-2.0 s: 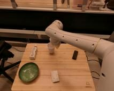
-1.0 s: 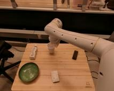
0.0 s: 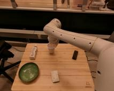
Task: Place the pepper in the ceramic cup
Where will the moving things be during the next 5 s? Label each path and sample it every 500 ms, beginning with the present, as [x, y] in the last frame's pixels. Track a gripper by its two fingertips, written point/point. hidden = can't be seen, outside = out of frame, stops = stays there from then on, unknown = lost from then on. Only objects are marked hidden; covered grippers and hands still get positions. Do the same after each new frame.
robot's right gripper: [55, 47]/[54, 46] [54, 46]/[53, 46] [54, 46]/[53, 46] stops

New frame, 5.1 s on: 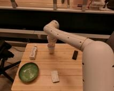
robot's right gripper: [53, 45]/[52, 45] [53, 45]/[52, 45] [53, 45]/[52, 45] [53, 45]/[52, 45] [53, 45]/[52, 45] [53, 45]/[53, 45] [53, 45]/[53, 45] [54, 45]/[52, 45] [55, 46]/[52, 45] stops

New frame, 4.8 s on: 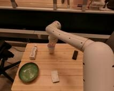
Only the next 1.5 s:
small red pepper: [53, 44] [53, 44] [53, 45] [51, 46]
robot's right gripper: [55, 46]/[51, 45] [57, 46]/[50, 44] [57, 46]/[50, 44] [59, 47]/[48, 43]

